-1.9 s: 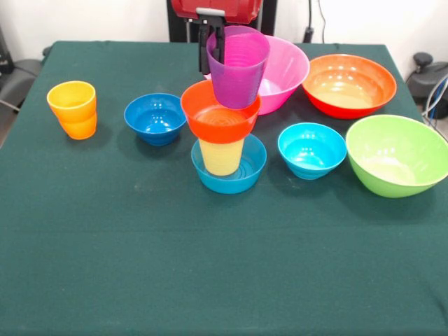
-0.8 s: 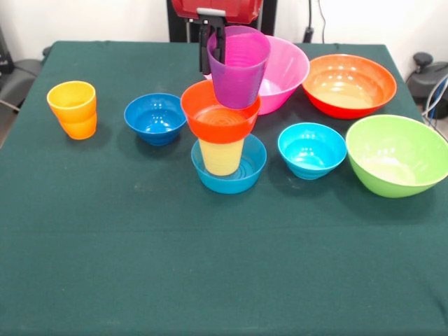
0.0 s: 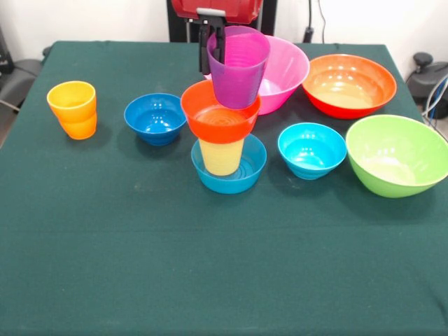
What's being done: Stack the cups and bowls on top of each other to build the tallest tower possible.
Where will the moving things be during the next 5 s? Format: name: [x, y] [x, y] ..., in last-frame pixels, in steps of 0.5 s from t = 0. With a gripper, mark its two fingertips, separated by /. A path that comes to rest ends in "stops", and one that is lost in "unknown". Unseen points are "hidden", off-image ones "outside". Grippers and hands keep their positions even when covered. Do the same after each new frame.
purple cup: [238, 66] [234, 64] [226, 61] [225, 61] [223, 62] [223, 62] [224, 65] [225, 66] [228, 67] [240, 73] [256, 83]
gripper: [214, 74]/[214, 74] [210, 73]/[210, 73] [202, 69]/[202, 69] [201, 69]/[201, 69] [198, 70]/[198, 70] [198, 70]/[198, 70] [199, 73]/[199, 73] [200, 74]/[200, 74] [201, 74]/[201, 74] [214, 83]/[214, 83] [234, 94]/[234, 94]

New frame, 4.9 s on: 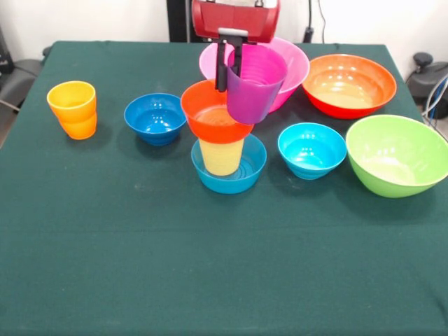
purple cup: [255, 83] [257, 85] [227, 77] [224, 73] [222, 71] [228, 76] [228, 76] [228, 76] [229, 76] [237, 82] [249, 92]
small orange bowl: [221, 111] [220, 111] [220, 111] [220, 111] [220, 111] [220, 111] [220, 111] [220, 111] [220, 111] [220, 111] [228, 117]
gripper: [229, 91]/[229, 91] [233, 94]/[233, 94] [209, 88]/[209, 88] [179, 73]/[179, 73] [195, 77]/[195, 77] [203, 83]/[203, 83] [203, 83]/[203, 83] [203, 83]/[203, 83] [203, 83]/[203, 83] [208, 88]/[208, 88] [227, 99]/[227, 99]

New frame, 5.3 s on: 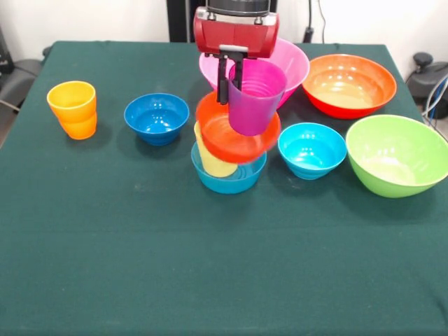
purple cup: [255, 96] [246, 86] [218, 58] [222, 50] [231, 52] [235, 59] [236, 63] [236, 69] [240, 78] [246, 85] [248, 89]
small orange bowl: [238, 125] [258, 135] [271, 211] [274, 212] stops
gripper: [232, 104]/[232, 104] [222, 95]/[222, 95] [191, 63]/[191, 63] [196, 55]/[196, 55] [205, 58]/[205, 58] [208, 67]/[208, 67] [210, 70]/[210, 70] [210, 77]/[210, 77] [214, 87]/[214, 87] [225, 94]/[225, 94] [225, 98]/[225, 98]

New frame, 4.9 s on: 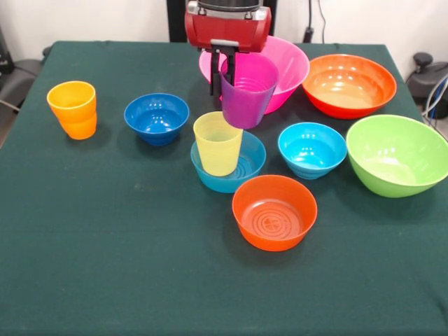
purple cup: [249, 89] [248, 90] [243, 90] [238, 90] [230, 90] [226, 94] [215, 99] [204, 107] [208, 116] [210, 128] [202, 137]
gripper: [225, 97]/[225, 97] [225, 98]/[225, 98] [221, 98]/[221, 98] [216, 97]/[216, 97] [208, 97]/[208, 97] [204, 100]/[204, 100] [192, 105]/[192, 105] [179, 111]/[179, 111] [184, 123]/[184, 123] [190, 135]/[190, 135] [187, 147]/[187, 147]

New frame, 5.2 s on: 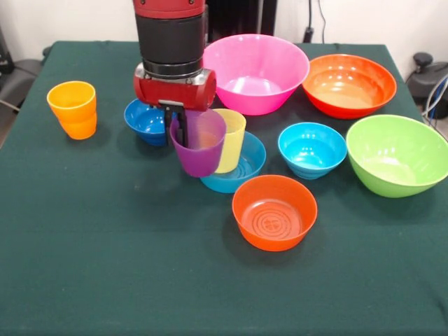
purple cup: [198, 141] [187, 143] [178, 147] [168, 156] [164, 167] [171, 177] [177, 182] stops
gripper: [178, 148]/[178, 148] [167, 149]/[167, 149] [158, 154]/[158, 154] [147, 165]/[147, 165] [149, 175]/[149, 175] [157, 185]/[157, 185] [171, 193]/[147, 190] [171, 194]/[146, 191] [172, 194]/[147, 191] [167, 157]/[141, 154] [136, 89]/[105, 85]

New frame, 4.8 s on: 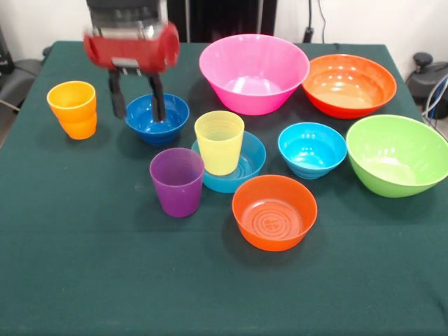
gripper: [156, 121]/[128, 117] [130, 76]/[97, 73] [146, 76]/[112, 73] [191, 78]/[155, 76] [205, 80]/[169, 78] [222, 84]/[186, 82] [260, 87]/[225, 85] [288, 92]/[254, 89] [263, 97]/[231, 92] [253, 105]/[223, 99] [251, 114]/[223, 108]

